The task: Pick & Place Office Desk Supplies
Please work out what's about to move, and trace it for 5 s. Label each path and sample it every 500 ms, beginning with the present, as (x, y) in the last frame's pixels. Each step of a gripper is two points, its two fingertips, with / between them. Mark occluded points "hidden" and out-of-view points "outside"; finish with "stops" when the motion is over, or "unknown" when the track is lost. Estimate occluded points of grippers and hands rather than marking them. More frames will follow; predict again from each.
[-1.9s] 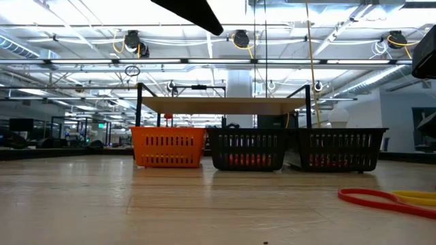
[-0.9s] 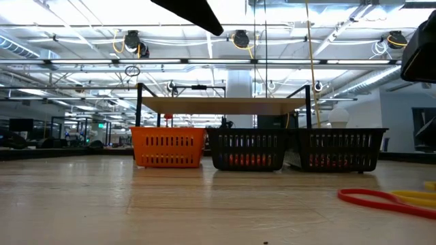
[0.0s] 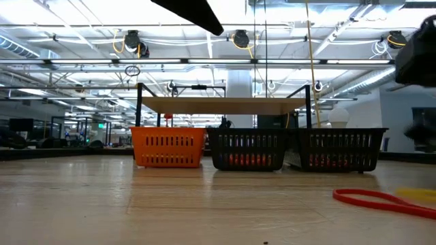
yellow rubber band: (422, 193) (393, 93) (359, 41) (319, 62) (309, 71) (309, 87) (320, 138) (324, 159) stops
robot's left gripper: (221, 33)/(221, 32) (221, 32)/(221, 32) (222, 32)/(221, 31) (222, 34)/(222, 33) (221, 36)/(221, 34) (222, 35)/(223, 33) (226, 30)/(227, 27) (227, 15)/(223, 8) (231, 20)/(228, 15) (231, 23)/(229, 19) (231, 23)/(229, 19)
robot's right gripper: (431, 158)/(431, 158) (369, 19)/(369, 19) outside (314, 14)/(314, 14) (312, 28)/(312, 28) (313, 29)/(312, 33) (321, 20)/(313, 34) outside/(371, 38) outside/(379, 98) outside/(384, 164) outside/(382, 181)

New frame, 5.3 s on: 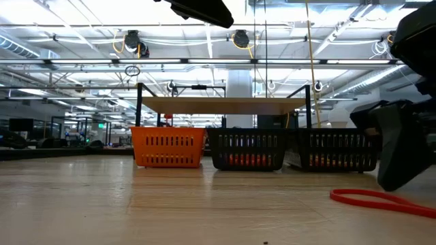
red rubber band: (388, 203) (386, 203) (386, 203) (386, 203) (386, 203) (386, 203) (386, 202) (388, 200) (385, 190) (351, 138) (307, 76)
robot's left gripper: (231, 23)/(229, 19) (231, 23)/(228, 19) (231, 24)/(228, 19) (228, 27)/(225, 23) (227, 29)/(225, 24) (232, 38)/(231, 35) (236, 37)/(236, 32) stops
robot's right gripper: (422, 198)/(371, 184) (401, 205)/(373, 194) (380, 193)/(379, 193) (431, 151)/(407, 156) outside/(403, 176) outside/(390, 194) outside/(405, 213) outside outside (338, 64)/(338, 64) (321, 15)/(321, 15)

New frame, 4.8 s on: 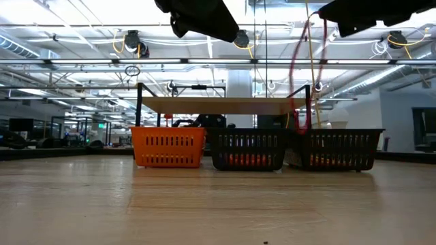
red rubber band: (310, 78) (304, 73) (301, 78) (305, 100) (318, 141) (323, 158) (323, 158) (323, 158) (327, 155) hidden hidden
black plastic basket: (332, 149) (332, 149) (332, 149) (332, 149) (332, 149) (332, 149) (332, 149) (332, 149) (337, 145) (324, 120) (309, 35)
robot's left gripper: (234, 38)/(236, 32) (236, 41)/(237, 36) (237, 43)/(239, 37) (237, 42)/(240, 36) (250, 26)/(252, 20) (257, 10)/(258, 3) (240, 4)/(239, 4) outside (197, 1)/outside (200, 5)/(200, 1) (200, 7)/(201, 2)
robot's right gripper: (324, 17)/(324, 17) (320, 21)/(320, 21) (315, 31)/(315, 31) (315, 42)/(315, 42) (315, 53)/(315, 53) (317, 61)/(316, 63) (352, 28)/(329, 40) (370, 84)/(351, 90) (367, 127)/(352, 126) (346, 90)/(346, 90) (335, 18)/(335, 18)

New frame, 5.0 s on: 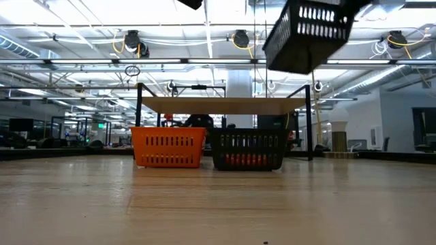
black plastic basket: (309, 35) (287, 42) (274, 67) (274, 73) (274, 78) (274, 82) (274, 82) (273, 82) (275, 87) stops
robot's left gripper: (200, 7)/(201, 2) (200, 6)/(202, 1) (200, 7)/(202, 2) (201, 6)/(203, 1) (201, 6)/(203, 1) (202, 5)/outside (202, 5)/outside (202, 5)/outside (202, 5)/outside (209, 3)/outside outside
robot's right gripper: (335, 18)/(335, 18) (310, 24)/(310, 24) (293, 47)/(293, 47) (289, 60)/(289, 60) (290, 60)/(290, 60) (291, 62)/(291, 62) (290, 62)/(290, 62) (289, 62)/(289, 62) (286, 61)/(285, 60) (286, 34)/(284, 33) outside

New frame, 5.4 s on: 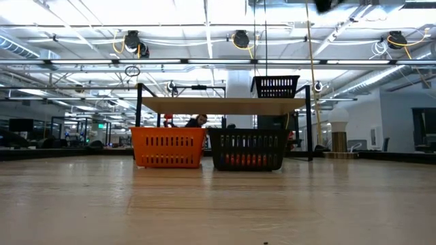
black plastic basket: (248, 149) (248, 149) (248, 149) (248, 149) (250, 149) (251, 149) (251, 149) (252, 149) (252, 144) (249, 115) (238, 56)
robot's left gripper: outside (119, 2)/outside (127, 15)/(119, 7) (124, 22)/(116, 16) (126, 28)/(119, 22) stops
robot's right gripper: outside (283, 60)/(279, 62) (279, 89)/(275, 91) (280, 95)/(275, 97) (281, 139)/(277, 138) (275, 98)/(271, 99) (271, 98)/(268, 98) (275, 123)/(271, 122) (271, 132)/(270, 131) (264, 68)/(264, 68) (252, 3)/(252, 3)

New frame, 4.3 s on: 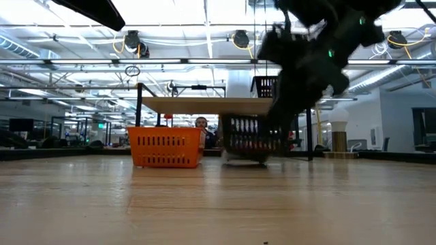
black plastic basket: (253, 139) (243, 79) (232, 36) (222, 54) (221, 73) (225, 83) (227, 86) stops
robot's left gripper: (124, 27)/(117, 20) (124, 27)/(118, 20) (124, 27)/(118, 20) (125, 28)/(119, 21) (138, 39)/(135, 32) (134, 35)/(131, 27) (133, 34)/(129, 25) (133, 34)/(129, 25) (141, 42)/(136, 36) (157, 83)/(151, 81) (149, 111)/(145, 111)
robot's right gripper: (270, 117)/(270, 117) outside (246, 24)/(246, 24) (236, 41)/(236, 41) (234, 61)/(234, 61) (238, 69)/(238, 69) (239, 70)/(240, 70) (237, 66)/(237, 63) outside outside (361, 35)/(338, 48)

